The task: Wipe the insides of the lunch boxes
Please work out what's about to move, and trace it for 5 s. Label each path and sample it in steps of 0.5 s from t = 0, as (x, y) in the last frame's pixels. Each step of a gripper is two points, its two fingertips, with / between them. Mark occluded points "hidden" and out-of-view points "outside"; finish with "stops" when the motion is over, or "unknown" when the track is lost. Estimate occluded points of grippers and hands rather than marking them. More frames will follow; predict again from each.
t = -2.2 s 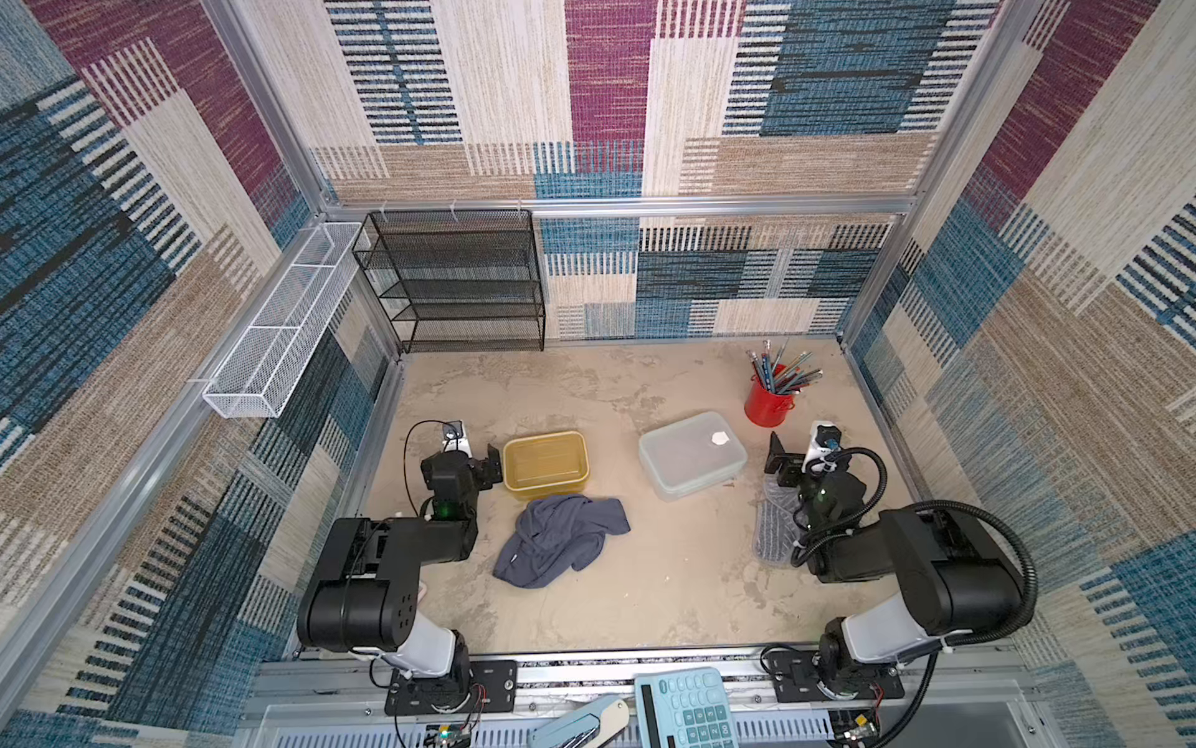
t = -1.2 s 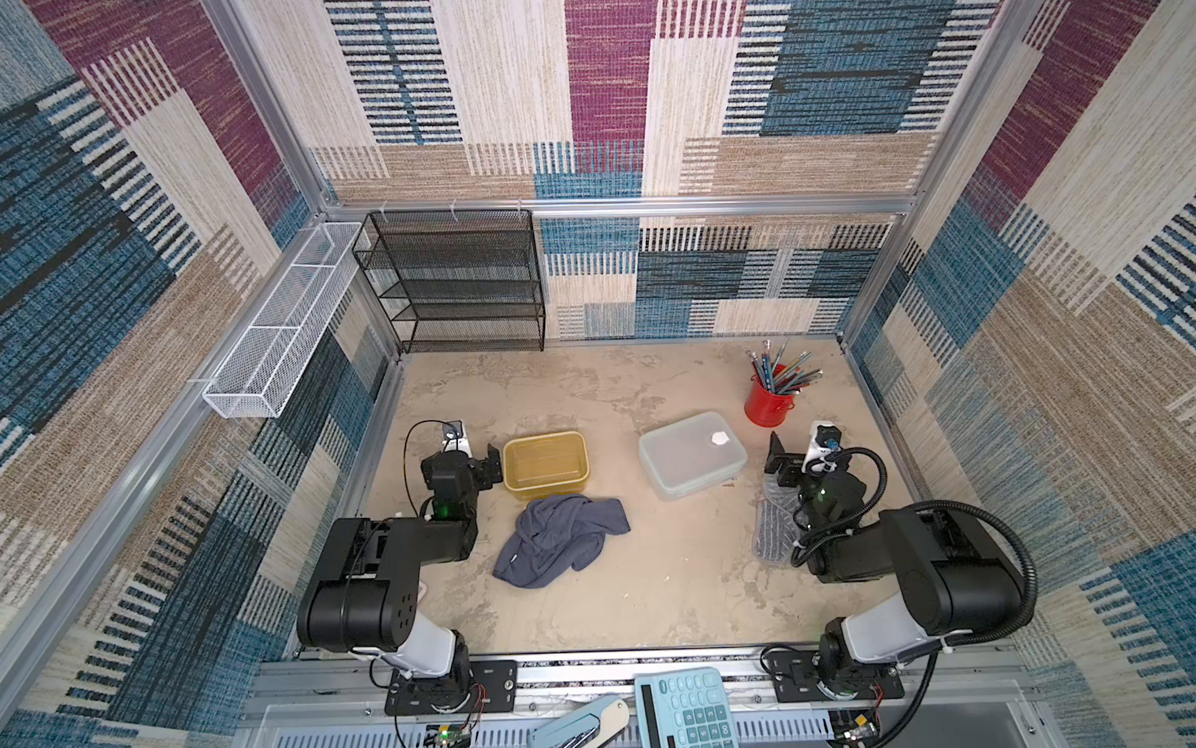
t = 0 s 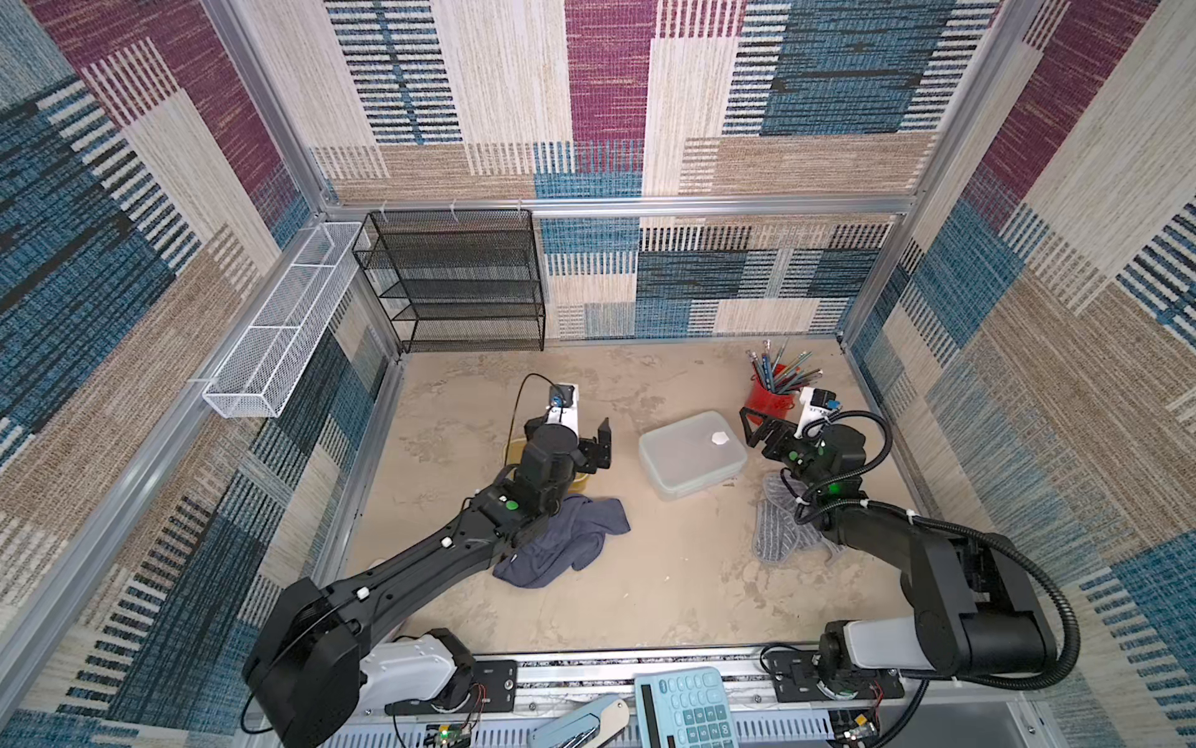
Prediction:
translucent lidded lunch box: (691, 454) (691, 454) (691, 454) (684, 454) (684, 454) (684, 454) (706, 441) stops
robot's left gripper: (555, 414)/(604, 420) (620, 441)/(668, 450) (631, 414)/(673, 418) (649, 422)/(684, 428) (621, 417)/(663, 417) (634, 461)/(671, 447) (657, 416)/(688, 400) (636, 443)/(670, 426) (647, 453)/(675, 431) (660, 447)/(679, 427) (665, 441)/(679, 425)
robot's right gripper: (743, 410)/(772, 420) (739, 418)/(764, 431) (734, 438)/(752, 455) (722, 448)/(739, 464) (733, 439)/(756, 456) (732, 433)/(755, 446) (736, 442)/(764, 456) (744, 423)/(771, 432) (732, 425)/(750, 430) (726, 430)/(743, 434) (723, 432)/(739, 436)

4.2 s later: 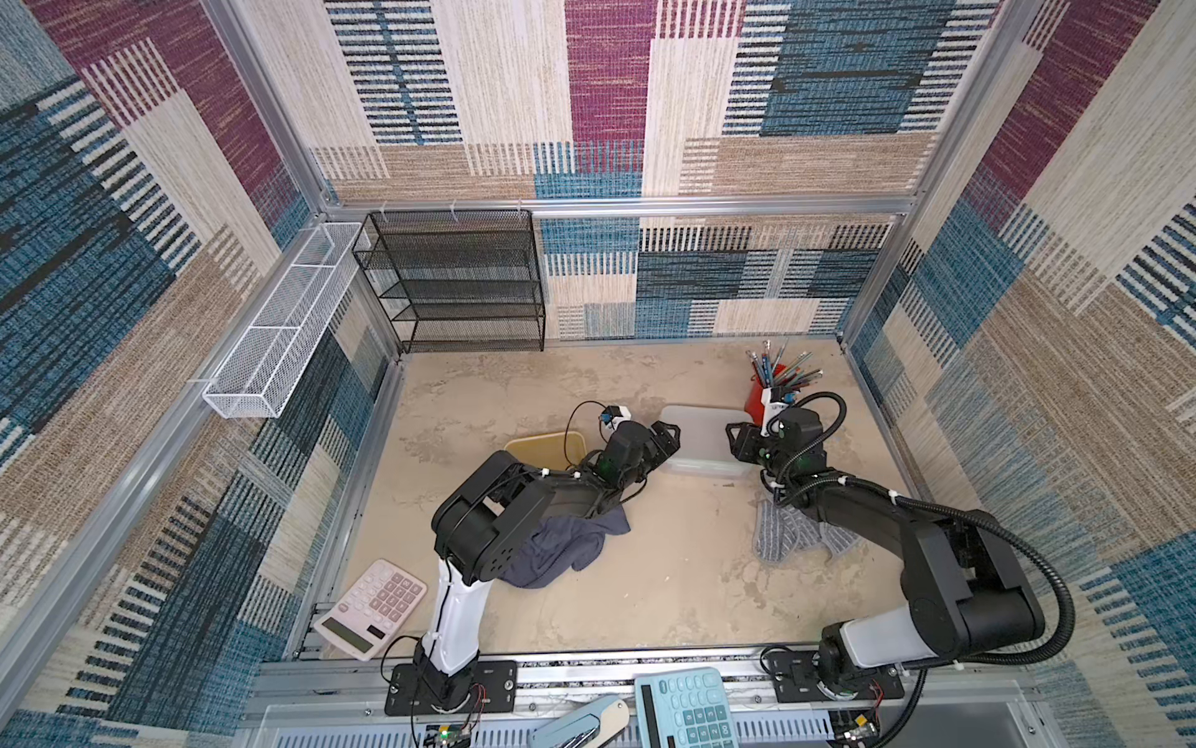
robot's left gripper: (654, 449)/(678, 428) (662, 443)/(679, 425) (666, 439)/(678, 425) (670, 434)/(676, 425) (669, 434)/(675, 426) (662, 435)/(668, 428) (658, 429)/(670, 416) (677, 466)/(697, 451) (693, 474)/(715, 458) stops
robot's right gripper: (728, 427)/(745, 431) (726, 431)/(742, 435) (723, 433)/(738, 435) (725, 433)/(740, 435) (725, 434)/(741, 437) (724, 433)/(740, 436) (712, 412)/(744, 417) (716, 406)/(754, 408) (711, 414)/(743, 414) (711, 397)/(750, 396) (708, 399)/(743, 398)

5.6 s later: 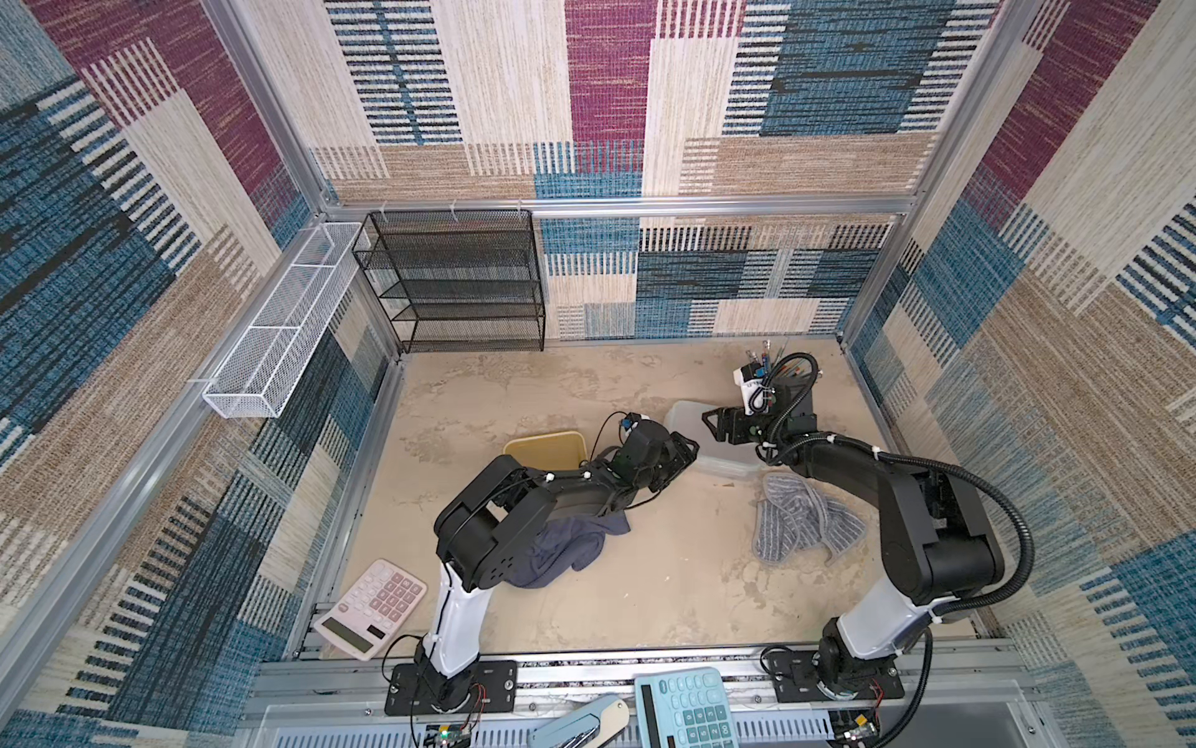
translucent lidded lunch box: (714, 439) (716, 438) (714, 443) (693, 445) (678, 445) stops
robot's left gripper: (678, 462)/(697, 444) (675, 466)/(694, 448) (681, 469)/(698, 450) (660, 442)/(676, 422) (642, 429)/(660, 411) (633, 439)/(654, 422) (646, 457)/(671, 444) (644, 457)/(671, 446) (647, 461)/(672, 451) stops
robot's right gripper: (703, 417)/(731, 414) (704, 397)/(741, 396) (698, 412)/(730, 409) (691, 422)/(720, 426) (686, 415)/(715, 426) (697, 429)/(723, 443) (706, 442)/(724, 459) (709, 440)/(720, 459) stops

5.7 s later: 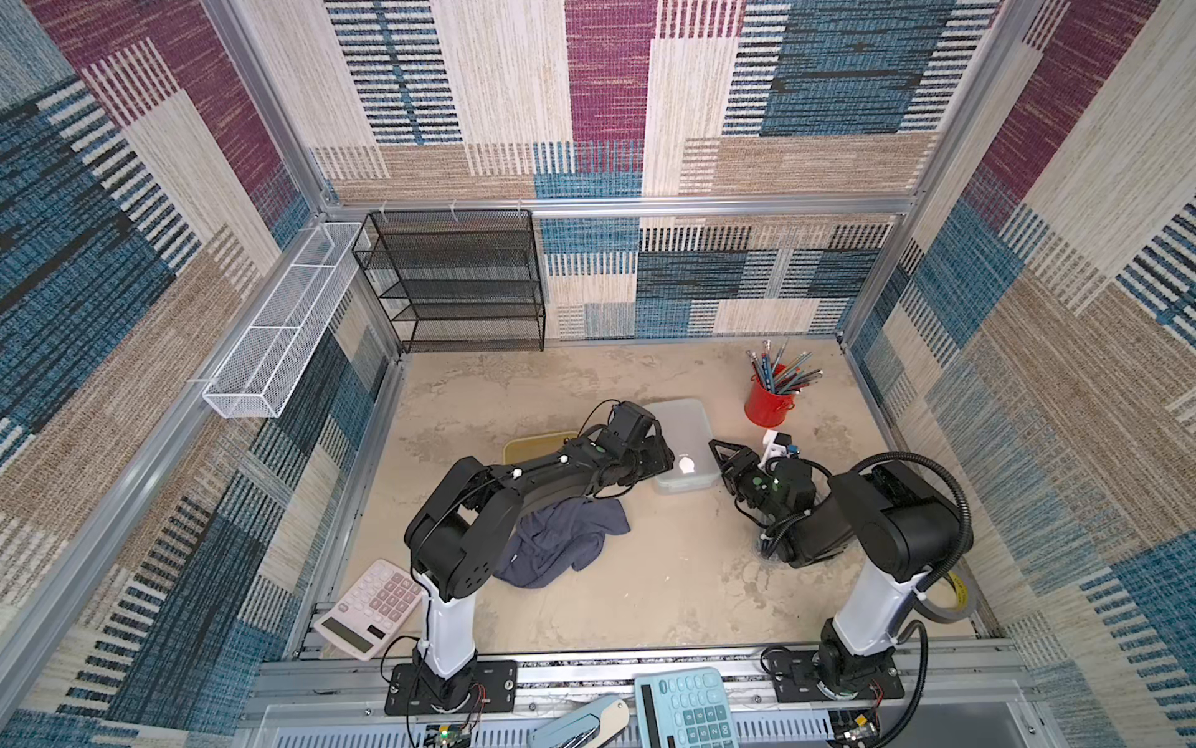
robot's left gripper: (650, 467)/(674, 458) (648, 461)/(673, 452) (650, 454)/(677, 447) (650, 452)/(678, 447) (646, 457)/(676, 453) (641, 444)/(673, 439) (671, 442)/(696, 439) stops
robot's right gripper: (710, 443)/(714, 455) (710, 440)/(714, 447) (713, 439)/(719, 446) (716, 439)/(723, 446) (709, 442)/(727, 458) (704, 432)/(719, 454) (707, 433)/(715, 455) (701, 418)/(704, 435) (698, 429)/(699, 445) stops

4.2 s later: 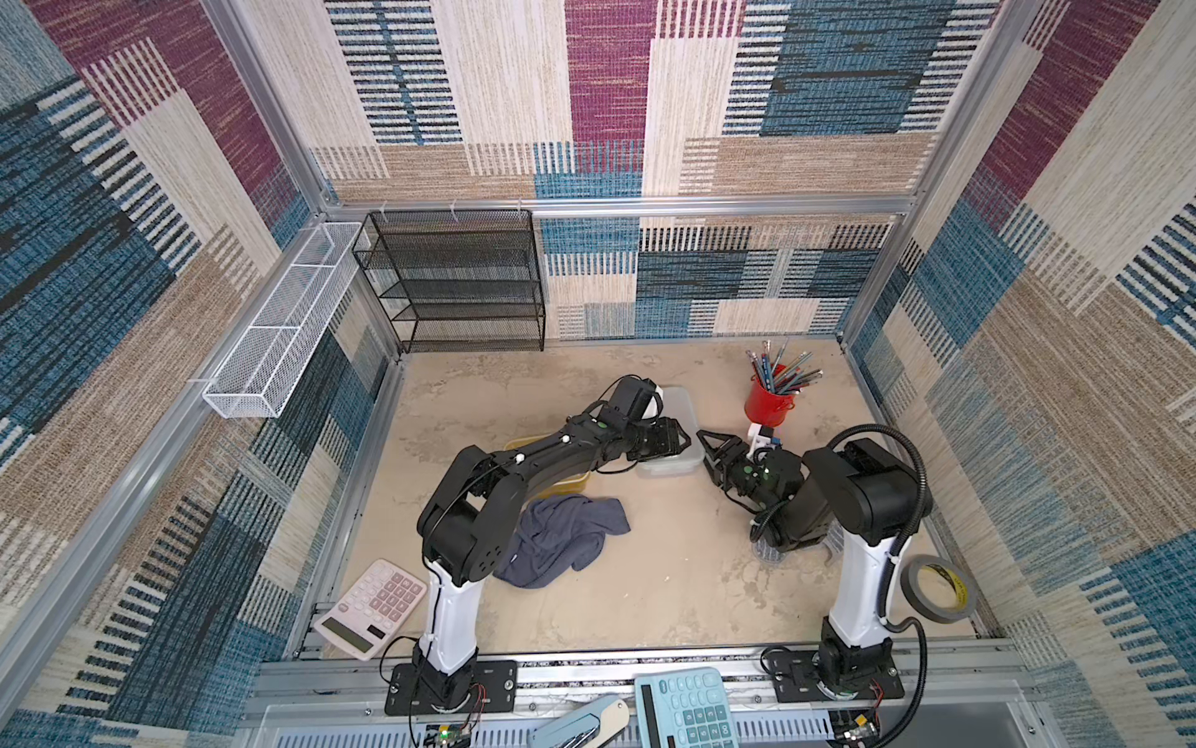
robot's left gripper: (668, 447)/(689, 442) (672, 446)/(690, 441) (670, 446)/(689, 440) (656, 425)/(677, 417) (642, 445)/(664, 438) (659, 447)/(679, 440) (660, 446)/(680, 439) (658, 443)/(679, 436) (641, 426)/(665, 418) (622, 444)/(645, 435) (647, 429)/(669, 421)
robot's right gripper: (698, 433)/(699, 448) (698, 439)/(698, 450) (695, 434)/(696, 448) (694, 436)/(696, 450) (692, 439)/(693, 453) (692, 437)/(692, 449) (690, 439)/(690, 446) (693, 423)/(694, 435) (698, 413)/(705, 433) (702, 410)/(719, 429) (702, 414)/(723, 428)

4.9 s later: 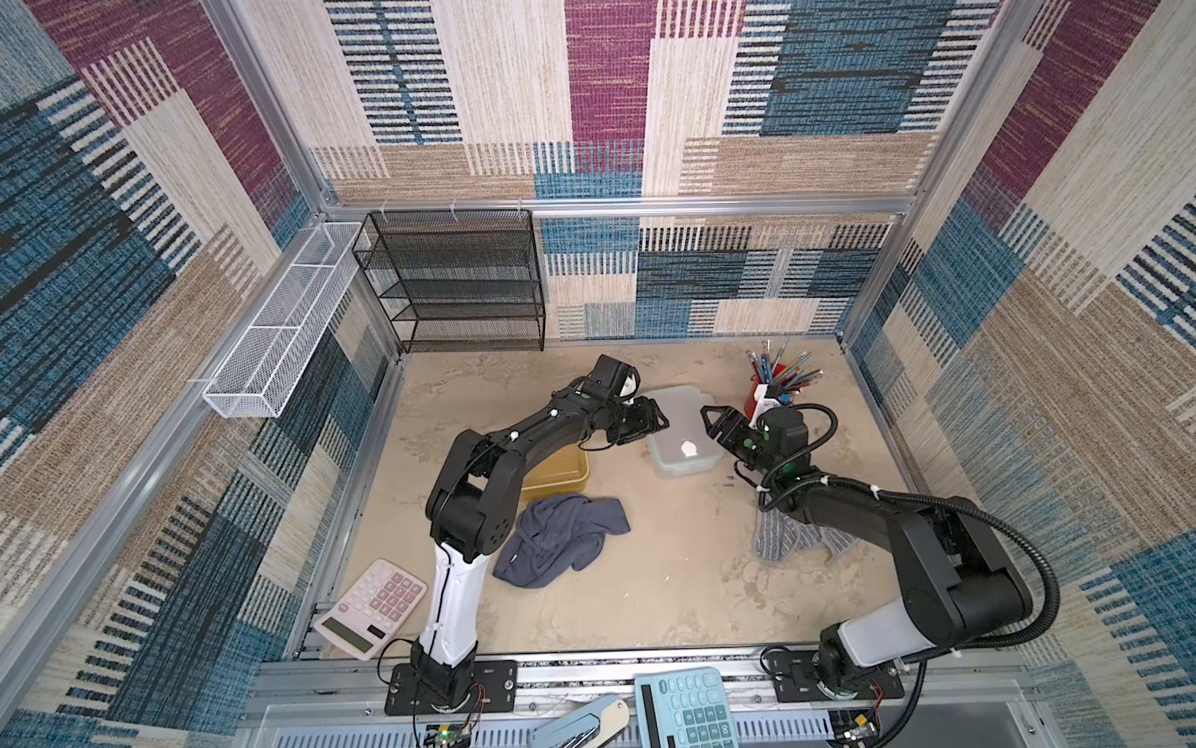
robot's right gripper: (703, 409)/(723, 425) (697, 417)/(723, 429) (695, 425)/(721, 435) (689, 436)/(714, 443) (688, 433)/(717, 440) (688, 419)/(713, 421) (692, 424)/(709, 426) stops

